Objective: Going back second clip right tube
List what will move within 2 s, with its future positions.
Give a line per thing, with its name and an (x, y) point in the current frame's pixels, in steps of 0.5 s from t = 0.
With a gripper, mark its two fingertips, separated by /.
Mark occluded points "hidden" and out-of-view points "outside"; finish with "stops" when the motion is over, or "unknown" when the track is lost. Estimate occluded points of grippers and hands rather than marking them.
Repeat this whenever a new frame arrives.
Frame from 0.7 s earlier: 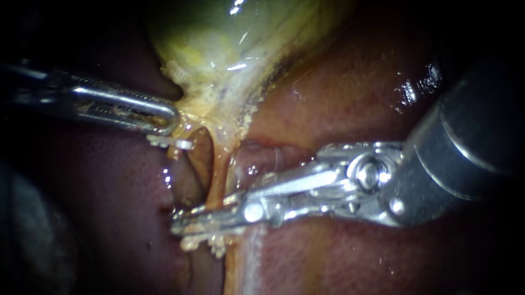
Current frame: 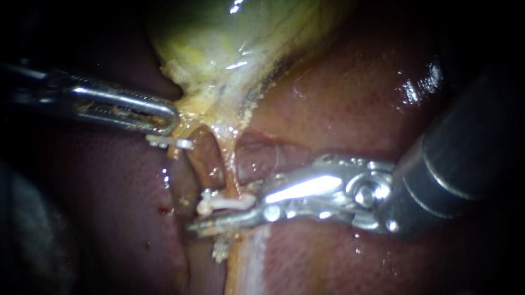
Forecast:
white surgical clip: (225, 202) (230, 205) (234, 207) (239, 209) (244, 211)
green gallbladder with tubes: (240, 54) (240, 55) (244, 56) (247, 58) (250, 59)
left gripper: (176, 115)/(172, 128) (176, 115)/(172, 128) (188, 118)/(184, 131) (200, 122)/(196, 133) (212, 125)/(208, 136)
right gripper: (204, 195)/(189, 230) (244, 171)/(235, 220) (273, 162)/(266, 214) (301, 153)/(298, 208) (330, 144)/(330, 202)

